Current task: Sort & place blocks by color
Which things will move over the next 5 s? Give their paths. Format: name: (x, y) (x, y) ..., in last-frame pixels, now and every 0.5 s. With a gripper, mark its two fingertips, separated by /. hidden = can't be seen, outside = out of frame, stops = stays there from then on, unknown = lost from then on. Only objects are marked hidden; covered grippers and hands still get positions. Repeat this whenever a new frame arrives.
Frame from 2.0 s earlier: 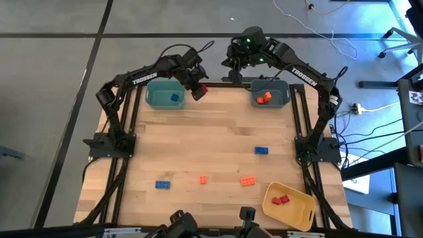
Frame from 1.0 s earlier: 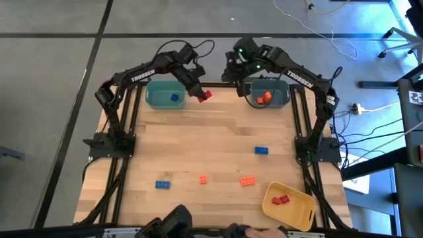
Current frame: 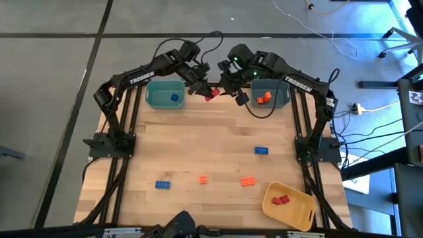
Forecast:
long red block: (212, 95) (215, 94) (214, 94) (215, 92) (220, 89) (243, 93) (256, 120) hidden hidden hidden hidden
small red block: (276, 201) (276, 201) (276, 201) (276, 201) (276, 201) (276, 201) (276, 201) (276, 201) (273, 203) (271, 205) (268, 207)
robot's left gripper: (215, 94)/(215, 96) (218, 93)/(217, 95) (217, 93)/(216, 94) (216, 90)/(216, 94) (212, 86)/(213, 90) (207, 83)/(208, 89) (209, 93)/(209, 100) (213, 109)/(210, 117) (216, 127)/(211, 134) stops
robot's right gripper: (219, 96)/(215, 89) (218, 97)/(214, 90) (216, 96)/(214, 91) (217, 95)/(215, 90) (222, 91)/(221, 87) (245, 94)/(245, 89) (259, 121)/(260, 118) (282, 157)/(284, 154) (287, 195)/(289, 192) (282, 198)/(284, 195) (281, 196)/(283, 193)

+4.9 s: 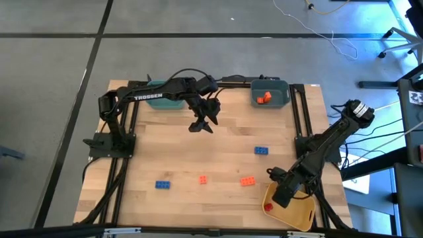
robot's left gripper: (217, 125)/(213, 132) (217, 124)/(213, 132) (217, 124)/(213, 132) (209, 132)/(206, 139) (203, 141)/(200, 150) (199, 158)/(198, 167) (204, 168)/(204, 178) (207, 173)/(207, 183) (205, 173)/(206, 183) stops
robot's right gripper: (281, 196)/(283, 193) (281, 196)/(283, 192) (278, 201)/(280, 196) (278, 190)/(280, 186) (275, 155)/(278, 150) (277, 139)/(279, 134) stops

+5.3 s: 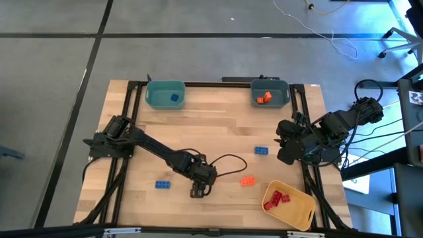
robot's left gripper: (206, 175)/(205, 184) (213, 172)/(207, 179) (218, 173)/(210, 178) (218, 175)/(210, 180) (221, 178)/(212, 182) (228, 178)/(220, 182) (230, 178)/(222, 182) (228, 177)/(221, 182) (224, 176)/(219, 180) (223, 176)/(220, 178) (228, 165)/(226, 168)

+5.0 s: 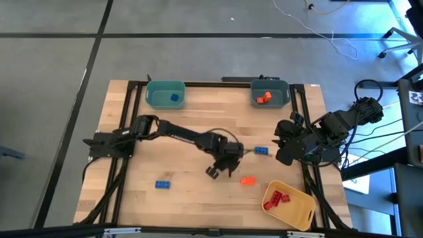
small orange block: hidden hidden (254, 86) (255, 88) (255, 89) (255, 90) (256, 94) (256, 97) stops
robot's left gripper: (228, 165)/(226, 168) (244, 122)/(243, 125) (255, 89)/(255, 93) (263, 85)/(263, 89) (261, 89)/(261, 91) (261, 87)/(261, 90) (261, 84)/(263, 87) (263, 87)/(264, 91) (262, 86)/(263, 89) (248, 96)/(248, 98) (216, 119)/(216, 121)
robot's right gripper: (273, 142)/(275, 136) (272, 140)/(275, 134) (274, 126)/(278, 121) (274, 116)/(278, 112) (273, 118)/(278, 114) (273, 118)/(277, 114) (272, 119)/(276, 115) (272, 119)/(276, 115) (271, 119)/(276, 115) (273, 131)/(276, 127) (278, 148)/(279, 142)

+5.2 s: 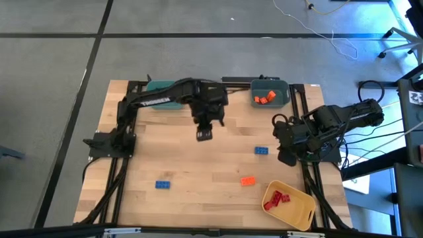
robot's left gripper: (209, 130)/(209, 133) (200, 144)/(200, 147) (198, 144)/(198, 147) (190, 131)/(190, 134) (190, 127)/(190, 130) (190, 127)/(190, 130) (190, 127)/(190, 130) (190, 127)/(190, 130) (190, 127)/(190, 130) (190, 127)/(190, 129) (190, 122)/(191, 126)
robot's right gripper: (278, 150)/(280, 144) (269, 156)/(270, 147) (260, 155)/(261, 147) (265, 155)/(266, 146) (264, 155)/(264, 147) (257, 152)/(257, 144) (262, 154)/(263, 146) (266, 154)/(268, 147) (265, 154)/(266, 146) (266, 152)/(267, 147) (258, 151)/(258, 145)

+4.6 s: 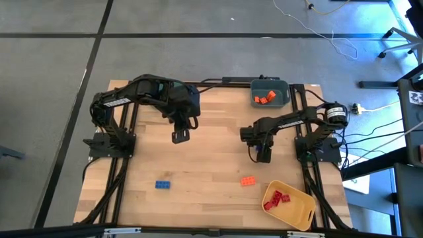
long blue block: (261, 149) (254, 145) (250, 142) (252, 141) (255, 135) (254, 127) (251, 127) (247, 130) (243, 132) stops
robot's left gripper: (190, 126)/(191, 129) (191, 121)/(192, 126) (188, 127)/(186, 134) (200, 127)/(198, 133) (200, 112)/(199, 119) (221, 117)/(220, 125) (228, 123)/(225, 130) (235, 128)/(232, 136) (235, 134)/(231, 139) (238, 129)/(234, 131) (239, 129)/(235, 130)
robot's right gripper: (266, 152)/(266, 147) (256, 150)/(256, 145) (254, 147)/(254, 141) (257, 146)/(256, 139) (261, 141)/(259, 134) (255, 131)/(255, 123) (249, 137)/(248, 130) (242, 135)/(241, 128) stops

